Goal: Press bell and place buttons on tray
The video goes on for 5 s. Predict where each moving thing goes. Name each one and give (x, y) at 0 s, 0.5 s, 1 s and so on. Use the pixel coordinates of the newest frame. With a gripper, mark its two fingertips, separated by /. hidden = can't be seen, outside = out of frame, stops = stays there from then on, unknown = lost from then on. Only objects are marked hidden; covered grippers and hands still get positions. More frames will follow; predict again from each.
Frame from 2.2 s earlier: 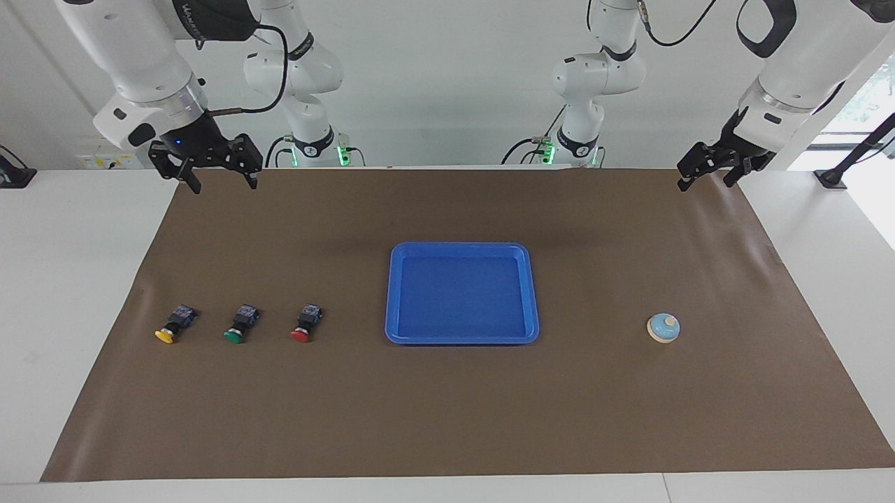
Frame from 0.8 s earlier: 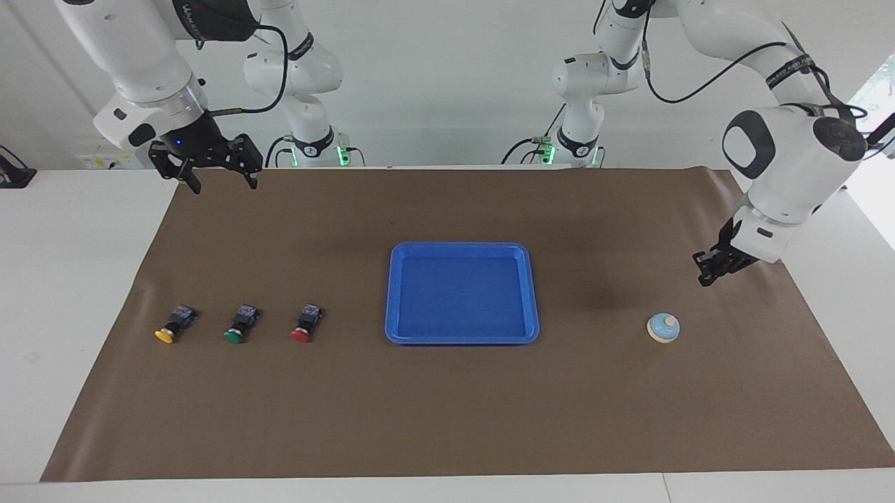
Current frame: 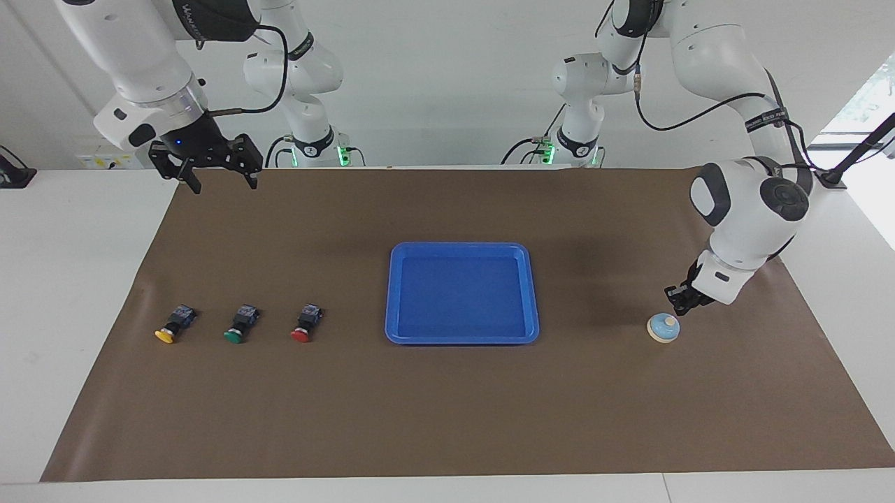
robot's left gripper: (682, 313)/(682, 313) (685, 320)/(685, 320) (679, 325)/(679, 325) (687, 306)/(688, 306) (703, 223)/(729, 219) (696, 179)/(740, 172) (689, 181)/(733, 174) stops
robot's right gripper: (199, 188)/(252, 184) (199, 188)/(252, 184) (199, 188)/(252, 184) (199, 188)/(252, 184) (202, 186)/(254, 182) (203, 185)/(255, 181) (243, 223)/(291, 221) (273, 277)/(314, 278) (283, 301)/(321, 304) (286, 317)/(323, 321) (298, 322)/(314, 324)

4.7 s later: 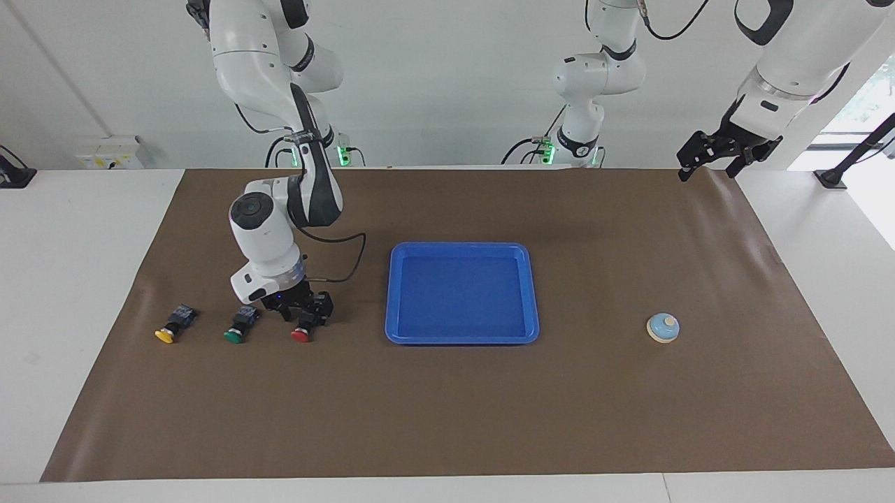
red push button: (306, 323) (306, 318) (371, 292) (418, 291) (422, 297) stops
robot's right gripper: (289, 318)/(322, 322) (298, 320)/(314, 322) (363, 285)/(381, 288) (419, 286)/(436, 289) (414, 296)/(430, 299) (387, 287)/(424, 297) (271, 291)/(313, 301) (210, 307)/(250, 314) (221, 320)/(259, 326) (236, 323)/(255, 326) (245, 319)/(262, 321)

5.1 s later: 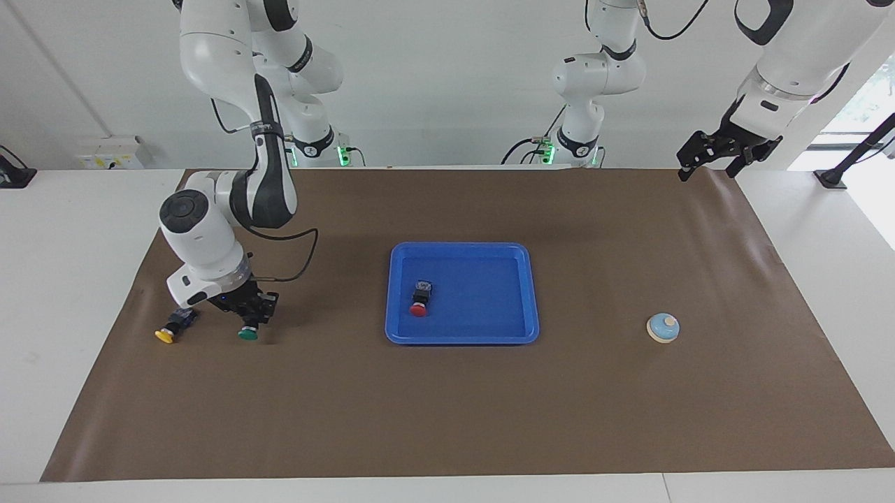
green push button: (250, 320) (363, 294) (432, 285) (456, 293) stops
robot's right gripper: (254, 315)/(272, 317) (355, 291)/(373, 293) (439, 283)/(456, 287) (450, 291)/(466, 294) (441, 285)/(470, 294) (367, 281)/(404, 298) (212, 295)/(254, 307) (147, 309)/(187, 319) (154, 313)/(192, 322) (171, 317)/(188, 321) (185, 316)/(202, 319)

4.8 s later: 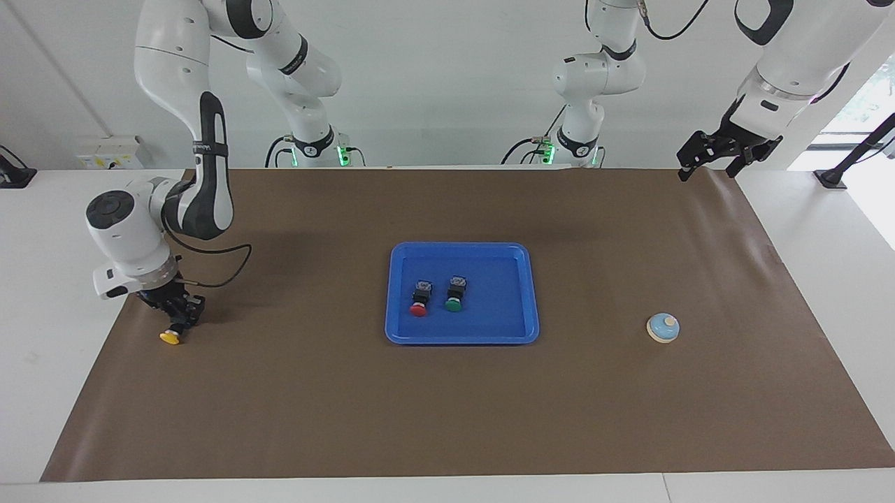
yellow push button: (176, 326) (200, 324) (338, 296) (442, 278) (484, 281) stops
robot's right gripper: (176, 318)/(192, 321) (212, 312)/(231, 314) (335, 286)/(354, 289) (448, 265)/(465, 269) (484, 274)/(501, 276) (481, 278)/(496, 280) (471, 268)/(507, 277) (402, 269)/(441, 283) (310, 267)/(354, 275) (237, 256)/(286, 256) (181, 209)/(231, 206)

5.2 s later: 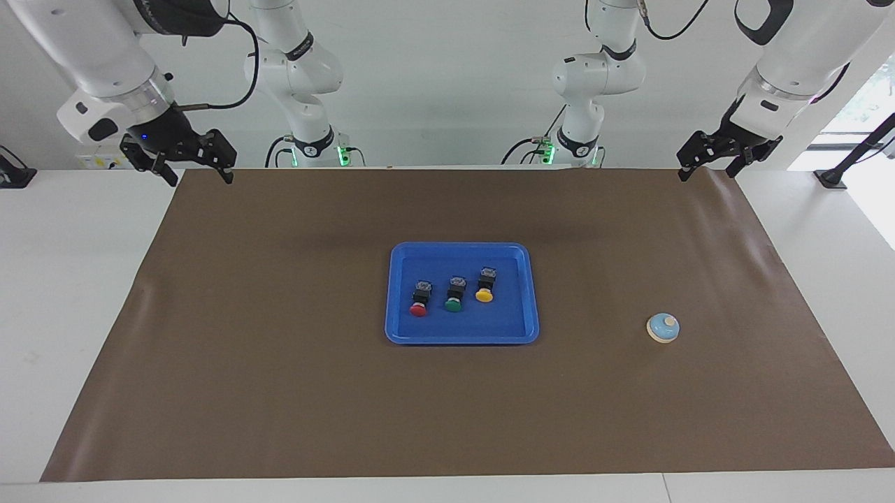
robot's left gripper: (688, 175)/(732, 171) (688, 175)/(732, 171) (688, 175)/(732, 171) (688, 175)/(732, 171) (688, 175)/(732, 171) (685, 176)/(728, 172) (686, 215)/(703, 214) (684, 284)/(684, 284) (679, 306)/(680, 306) (680, 317)/(680, 317) (679, 326)/(680, 326)

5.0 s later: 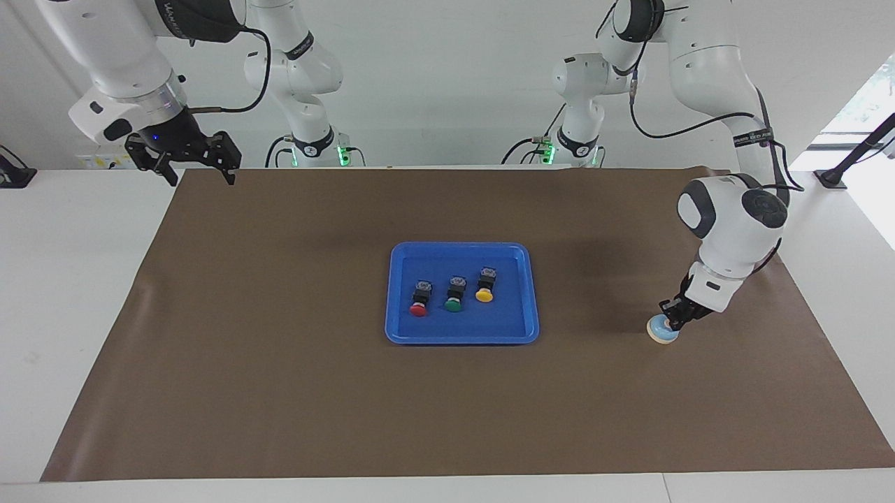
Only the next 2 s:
robot's left gripper: (679, 326)/(680, 326) (684, 320)/(685, 320) (704, 257)/(725, 254) (692, 192)/(736, 186) (672, 185)/(717, 182)

